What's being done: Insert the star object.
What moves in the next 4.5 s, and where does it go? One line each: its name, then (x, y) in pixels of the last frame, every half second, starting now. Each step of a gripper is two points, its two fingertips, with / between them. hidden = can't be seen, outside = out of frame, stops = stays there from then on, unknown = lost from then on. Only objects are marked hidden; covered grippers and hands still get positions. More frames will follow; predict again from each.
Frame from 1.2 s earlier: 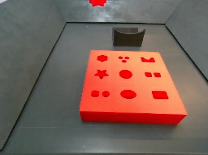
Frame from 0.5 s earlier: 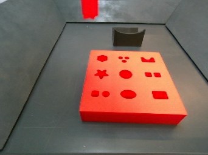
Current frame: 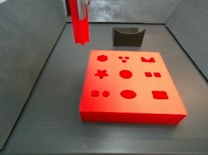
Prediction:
red star peg: (80, 19) (85, 32) (94, 42) (100, 51) (104, 57) (100, 59) (101, 63) (102, 66) (101, 72) hidden
gripper: (83, 19)/(68, 15) (87, 31)/(76, 26) (96, 44)/(87, 37) (104, 53)/(93, 47) (104, 57)/(93, 51) (103, 59)/(91, 53) (105, 60)/(94, 54) (105, 63)/(93, 57) (103, 72)/(93, 66) (102, 76)/(92, 69)

